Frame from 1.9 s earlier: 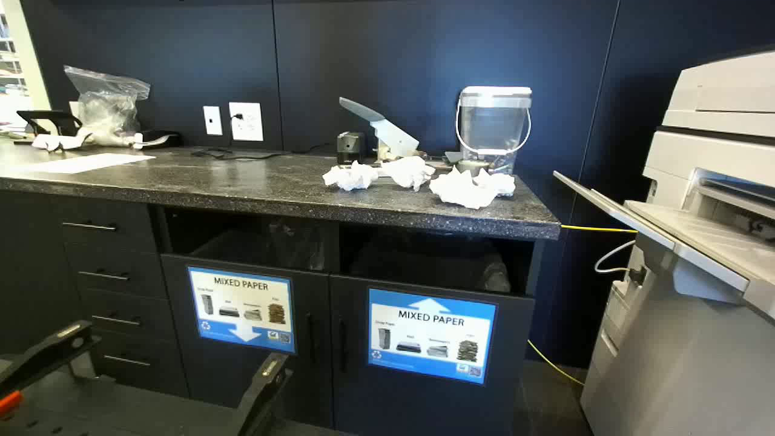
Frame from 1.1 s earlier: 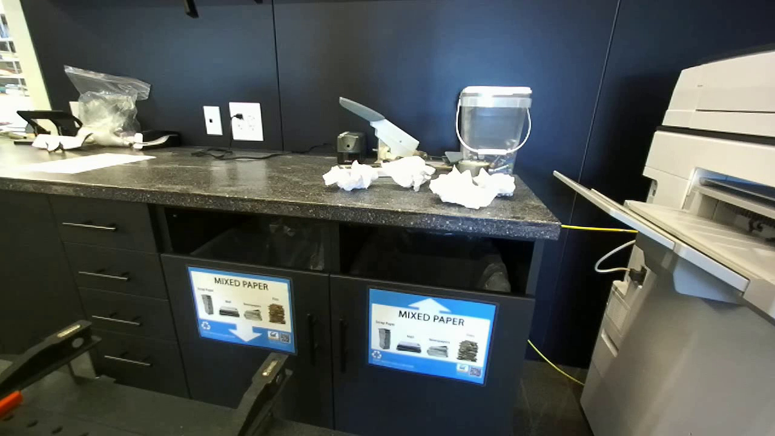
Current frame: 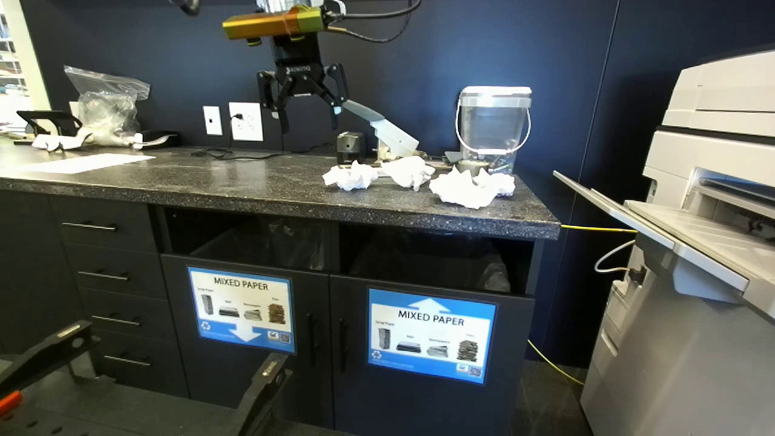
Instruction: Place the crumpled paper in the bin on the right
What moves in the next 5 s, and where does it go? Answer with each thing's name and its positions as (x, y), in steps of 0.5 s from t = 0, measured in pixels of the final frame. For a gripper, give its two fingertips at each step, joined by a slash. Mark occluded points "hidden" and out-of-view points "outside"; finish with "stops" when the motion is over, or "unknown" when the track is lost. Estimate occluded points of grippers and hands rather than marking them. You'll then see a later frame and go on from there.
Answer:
gripper: (336, 128)/(291, 132) (366, 143)/(325, 146) (370, 150)/(331, 149) (370, 161)/(333, 159) (370, 171)/(334, 169) (369, 178)/(334, 175) (369, 181)/(335, 178) (359, 185)/(343, 184) (349, 186)/(346, 186) (342, 189)/(339, 189) (343, 196)/(340, 196)

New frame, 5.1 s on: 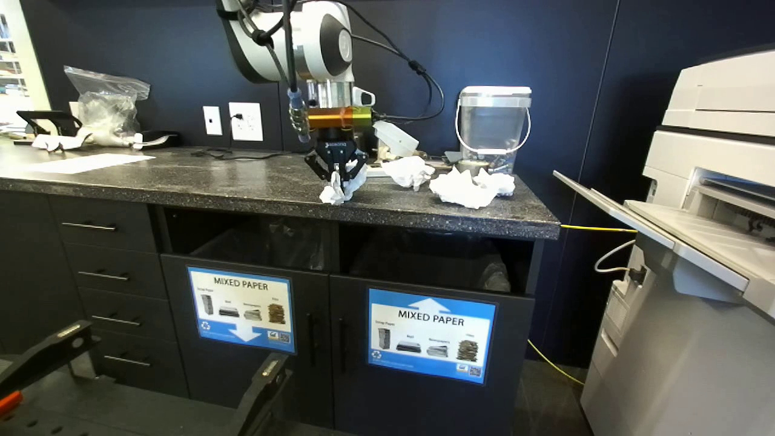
crumpled white paper: (343, 184) (345, 209) (348, 233) (356, 250) (373, 253) (388, 254) (400, 255) (407, 256) hidden hidden hidden
gripper: (343, 197)/(340, 197) (344, 211)/(341, 212) (346, 246)/(343, 246) (345, 264)/(342, 264) (357, 281)/(354, 280) (380, 286)/(377, 286) (396, 283)/(393, 283) (404, 264)/(401, 263) (400, 259)/(397, 258) (398, 262)/(396, 261) (406, 267)/(385, 261)

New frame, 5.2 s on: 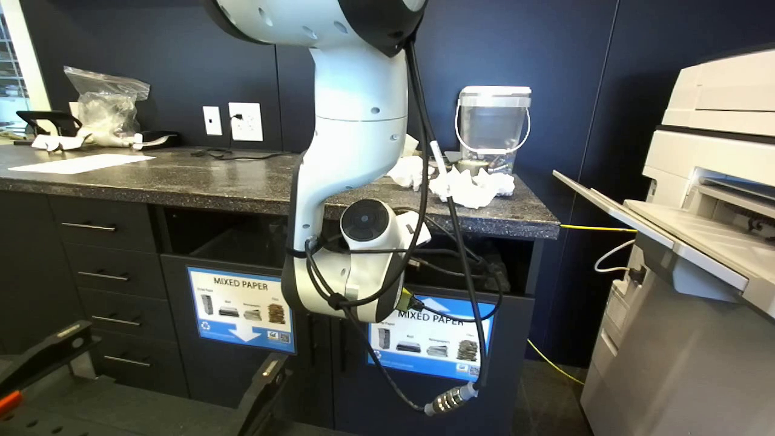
gripper: (409, 268)/(380, 260) (415, 265)/(380, 257) (413, 254)/(376, 249) (406, 230)/(365, 230) (417, 154)/(375, 160) (420, 132)/(380, 137) (429, 157)/(393, 159) (435, 168)/(401, 167) (435, 165)/(401, 164) (432, 163)/(400, 160) (429, 172)/(397, 169)

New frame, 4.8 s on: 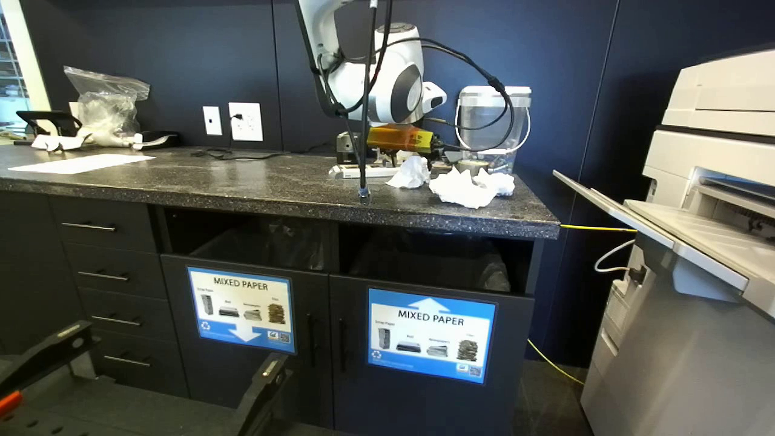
crumpled white paper: (409, 172) (407, 173) (398, 174) (389, 174) (379, 175) (368, 180) (360, 196) (351, 217) (351, 240) (356, 260) (370, 265)
gripper: (429, 168)/(397, 165) (428, 176)/(399, 172) (419, 177)/(408, 176) (403, 178)/(401, 178) (382, 180)/(379, 180) (373, 187)/(370, 188) (365, 198)/(361, 199) (352, 222)/(349, 222) (350, 250)/(346, 250) (356, 264)/(353, 264) (362, 279)/(359, 278)

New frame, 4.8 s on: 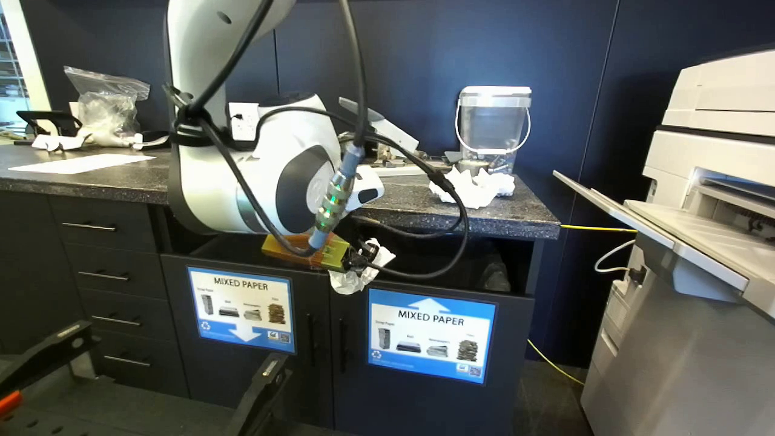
crumpled white paper: (360, 266) (383, 262) (394, 258) (400, 254) (401, 255) (401, 257) hidden hidden hidden hidden hidden
gripper: (356, 276)/(353, 275) (374, 280)/(372, 279) (388, 273)/(385, 272) (390, 268)/(388, 267) (392, 267)/(390, 266) (398, 271)/(384, 265) (404, 272)/(375, 259) (396, 262)/(363, 251) (395, 259)/(360, 252) (392, 258)/(354, 253) (405, 217)/(362, 217)

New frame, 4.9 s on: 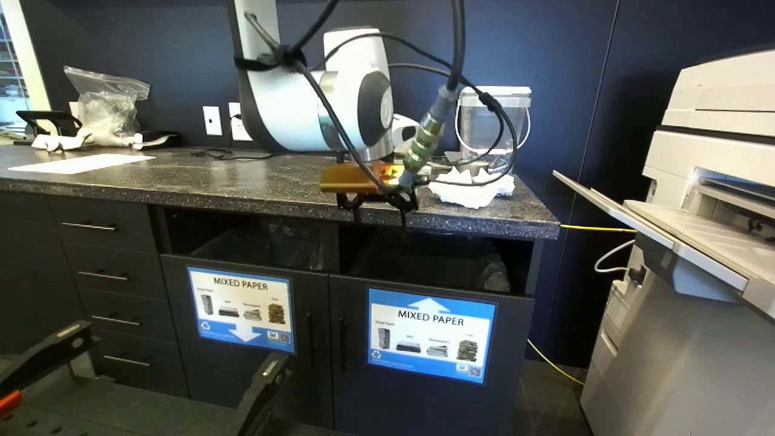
crumpled white paper: (461, 189) (461, 189) (461, 189) (461, 189) (462, 189) (464, 189) (463, 189) (457, 187) (447, 187) (427, 188) (408, 190)
gripper: (402, 224)/(360, 224) (429, 165)/(384, 174) (462, 140)/(421, 155) (465, 164)/(429, 178) (477, 177)/(444, 191) (478, 179)/(447, 194) (475, 184)/(448, 198) (468, 191)/(457, 197) (452, 196)/(448, 197) (423, 198)/(418, 198) (408, 198)/(403, 198)

